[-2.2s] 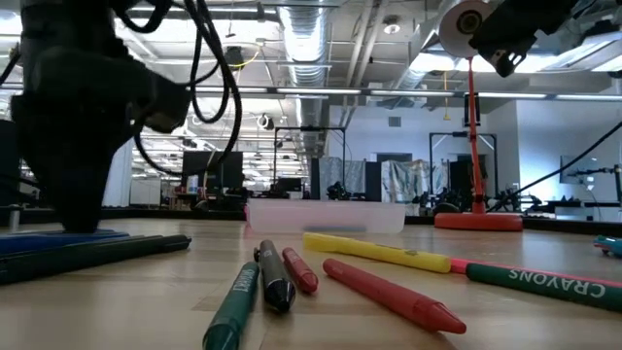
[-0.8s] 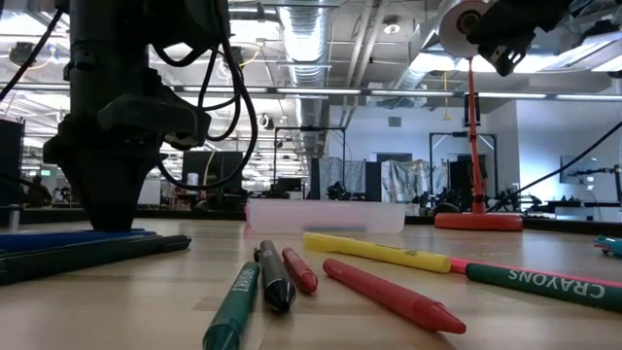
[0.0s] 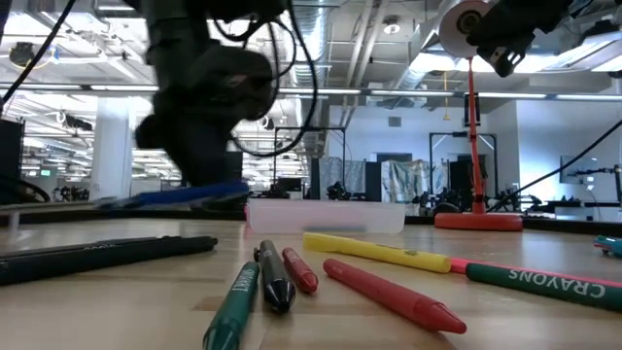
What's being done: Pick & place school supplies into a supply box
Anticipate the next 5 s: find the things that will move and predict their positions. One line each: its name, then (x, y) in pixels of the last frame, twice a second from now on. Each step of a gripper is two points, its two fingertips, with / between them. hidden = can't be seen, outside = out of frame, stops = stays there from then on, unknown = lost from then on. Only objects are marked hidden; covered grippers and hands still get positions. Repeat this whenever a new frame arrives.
blue-handled scissors: (141, 199) (240, 159) (298, 150) (313, 154) (326, 168) (323, 199) (316, 220) stops
translucent plastic box: (326, 216) (326, 216) (326, 216) (326, 216) (326, 216) (318, 216) (311, 216) stops
robot's left gripper: (214, 199)/(220, 196) (300, 145)/(305, 142) (321, 134)/(325, 133) (333, 127)/(337, 126) (345, 156)/(349, 155) (347, 180)/(350, 180) (347, 172)/(352, 173) (332, 124)/(335, 121) (320, 109)/(322, 103) (290, 97)/(297, 91) (254, 83)/(264, 78)
robot's right gripper: (470, 36)/(468, 40) (468, 38)/(467, 42) (464, 42)/(463, 44) (459, 46)/(459, 48) (462, 57)/(462, 59) (457, 80)/(456, 82) (456, 81)/(455, 83) (480, 107)/(479, 108) outside outside outside/(620, 247)

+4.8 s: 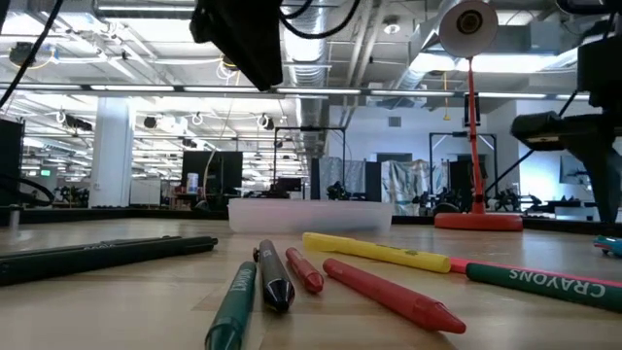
teal pen: (614, 246) (588, 246) (562, 247) (548, 247) (551, 247) (550, 246) (526, 236) (471, 210) (381, 192) (325, 186) (317, 203)
robot's left gripper: (267, 88)/(276, 82) (227, 79)/(238, 76) (187, 74)/(197, 77) (188, 72)/(199, 76) (189, 73)/(200, 76) (189, 73)/(201, 76) (198, 65)/(210, 67) (197, 40)/(208, 41) (200, 27)/(210, 27) (195, 21)/(204, 21) (193, 21)/(203, 21)
robot's right gripper: outside/(617, 228) outside/(620, 259) (572, 246)/(553, 244) (557, 234)/(538, 235) (573, 251)/(542, 250) (549, 258)/(536, 257) (522, 247)/(516, 246) (461, 206)/(458, 206) (353, 168)/(351, 168) (312, 187)/(311, 187) (315, 195)/(314, 194)

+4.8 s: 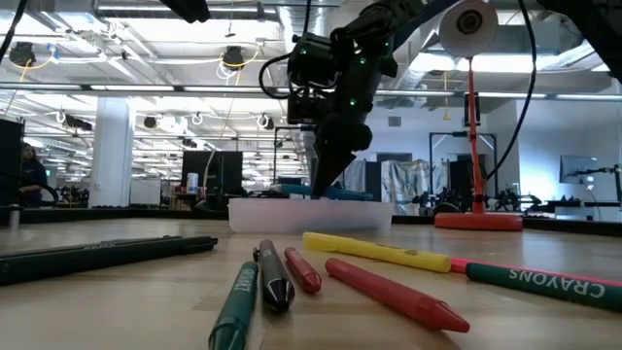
teal pen: (322, 193) (311, 218) (309, 217) (309, 217) (309, 217) (309, 217) (315, 217) (321, 213) (313, 203) (294, 190) (295, 188)
robot's right gripper: (315, 195)/(315, 195) (310, 193)/(310, 192) (307, 167)/(308, 167) (303, 185)/(305, 186) (308, 202)/(312, 203) (308, 205)/(313, 206) (313, 226)/(316, 226) (313, 217)/(314, 217) (315, 217)/(315, 217) (299, 196)/(299, 195) (301, 194)/(301, 193)

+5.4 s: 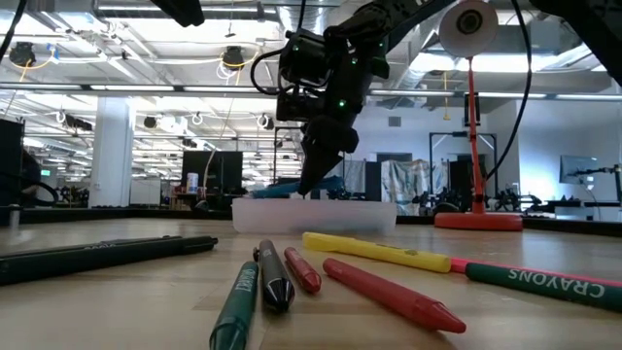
teal pen: (295, 188) (301, 203) (305, 216) stops
robot's left gripper: (187, 25)/(196, 24) (183, 27)/(192, 27) (63, 43)/(76, 40) outside outside outside outside outside outside outside outside
robot's right gripper: (301, 194)/(300, 193) (308, 187)/(309, 186) (337, 66)/(336, 74) outside outside outside outside outside outside outside outside

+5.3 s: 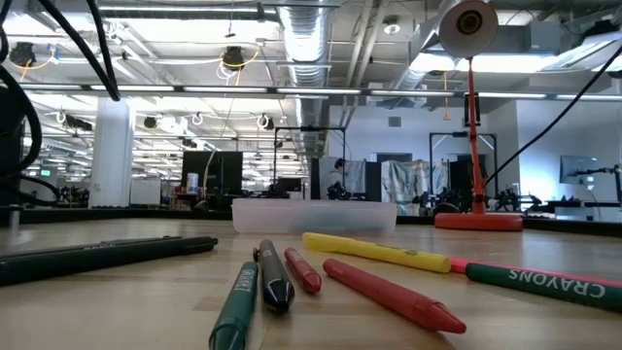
dark green marker: hidden hidden (5, 241) (36, 235) (102, 218) (217, 180) (281, 152) (282, 158) (288, 163) (285, 184) (283, 205)
robot's left gripper: outside outside outside outside (112, 220)/(111, 219) (242, 170)/(243, 169) (290, 149)/(290, 149) (287, 155)/(287, 155) (293, 162)/(293, 162) (293, 187)/(293, 187) (274, 197)/(276, 198)

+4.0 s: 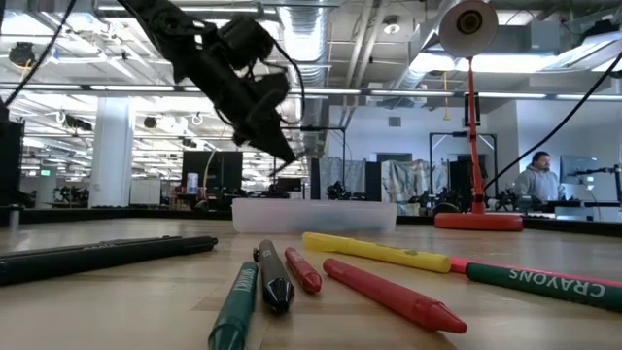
dark green marker: (288, 163) (285, 184) (283, 205) (282, 221) stops
robot's left gripper: (293, 162)/(293, 162) (293, 187)/(293, 187) (274, 197)/(276, 198) (314, 149)/(316, 144) (315, 73)/(315, 63) (241, 67)/(238, 58) (229, 54)/(228, 44) (205, 42)/(206, 34) (198, 39)/(200, 31) stops
robot's right gripper: outside outside outside (471, 35)/(468, 49) (589, 96)/(583, 105) outside outside outside outside outside outside

